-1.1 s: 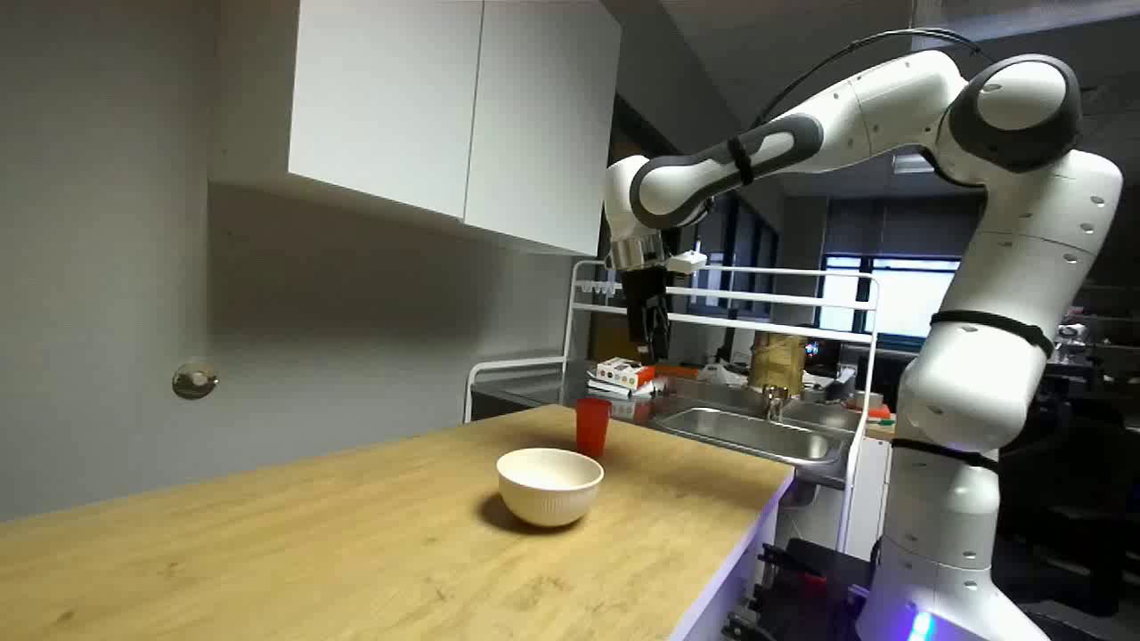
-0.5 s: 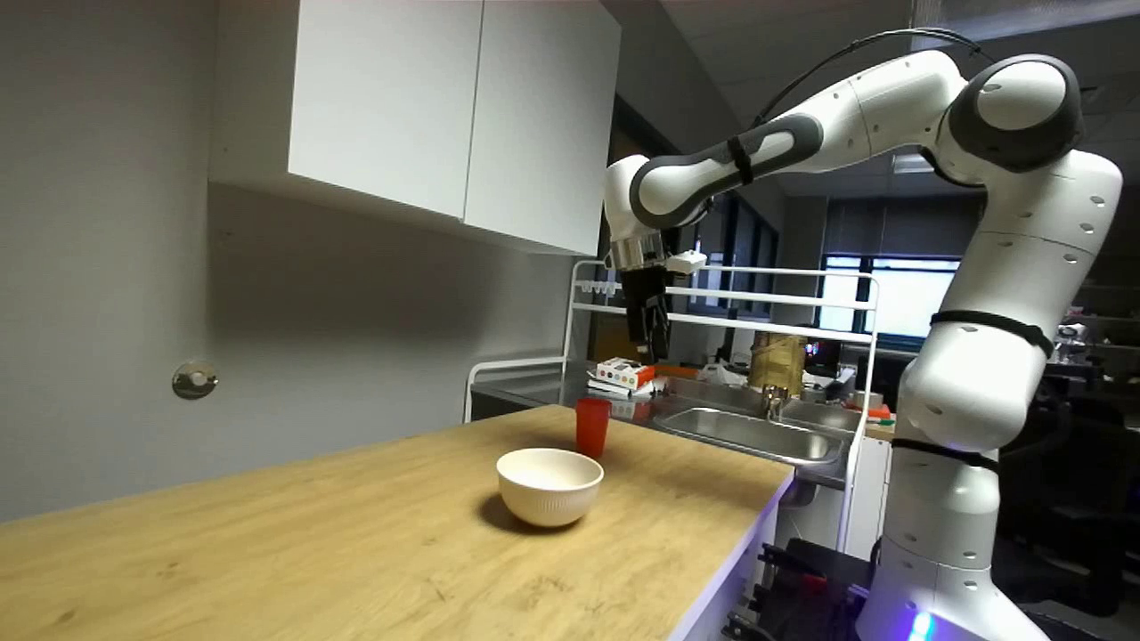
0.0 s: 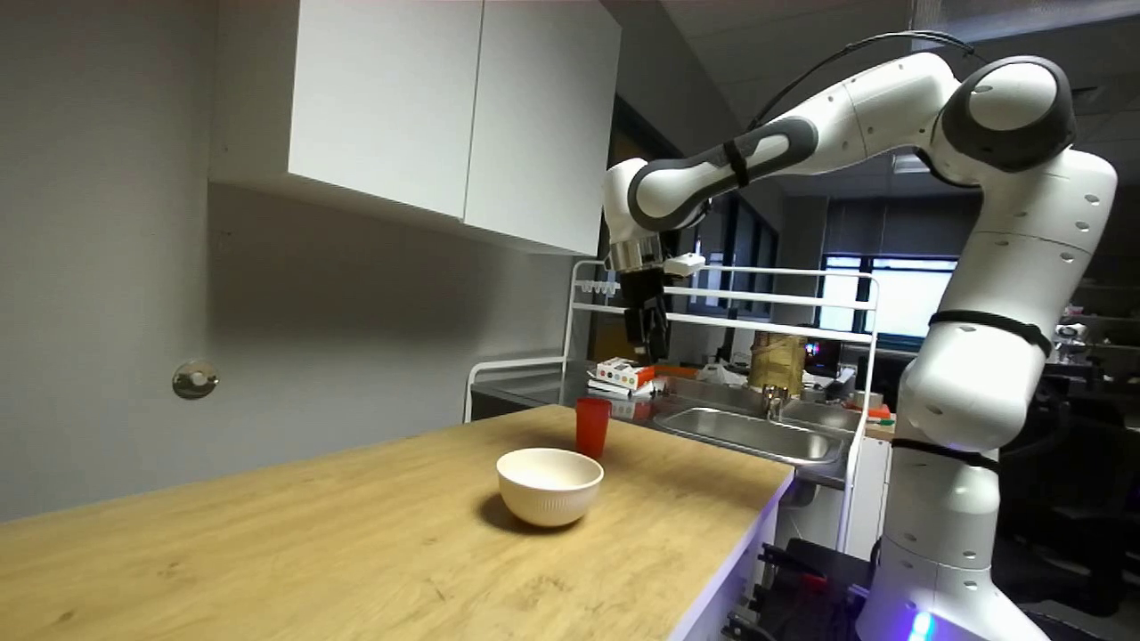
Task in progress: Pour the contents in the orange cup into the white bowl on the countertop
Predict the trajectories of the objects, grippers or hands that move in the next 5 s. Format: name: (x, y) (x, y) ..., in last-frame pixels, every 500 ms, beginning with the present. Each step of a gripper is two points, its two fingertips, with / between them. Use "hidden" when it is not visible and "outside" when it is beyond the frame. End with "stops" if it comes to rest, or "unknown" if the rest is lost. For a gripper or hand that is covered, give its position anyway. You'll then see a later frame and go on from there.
orange plastic cup: (591, 427) (591, 427) (591, 427) (591, 427) (591, 426) (587, 420) (576, 411) (551, 397) (533, 400) (536, 403) (550, 393)
gripper: (661, 352)/(647, 365) (641, 355)/(622, 366) (622, 364)/(602, 371) (615, 387)/(595, 394) (615, 406)/(600, 411) (606, 410)/(604, 410) (595, 400)/(593, 401) (564, 377)/(562, 378) (537, 376)/(536, 378) (544, 387)/(544, 390) (554, 372)/(553, 375)

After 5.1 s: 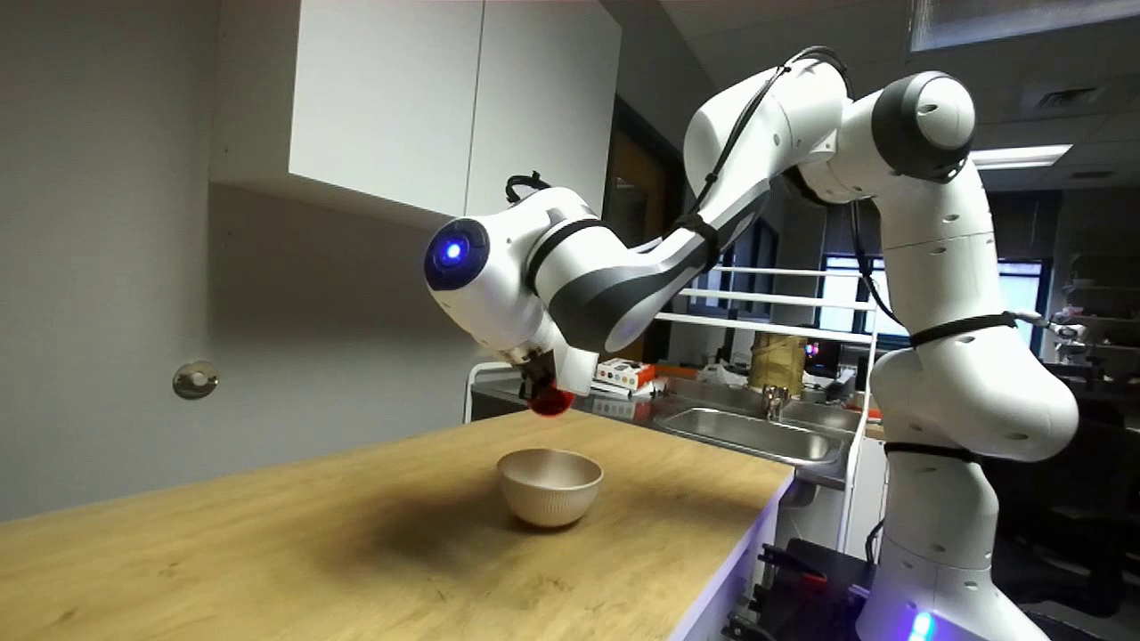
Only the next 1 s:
gripper: (557, 370)/(556, 374) (581, 363)/(580, 366) (588, 359)/(586, 362)

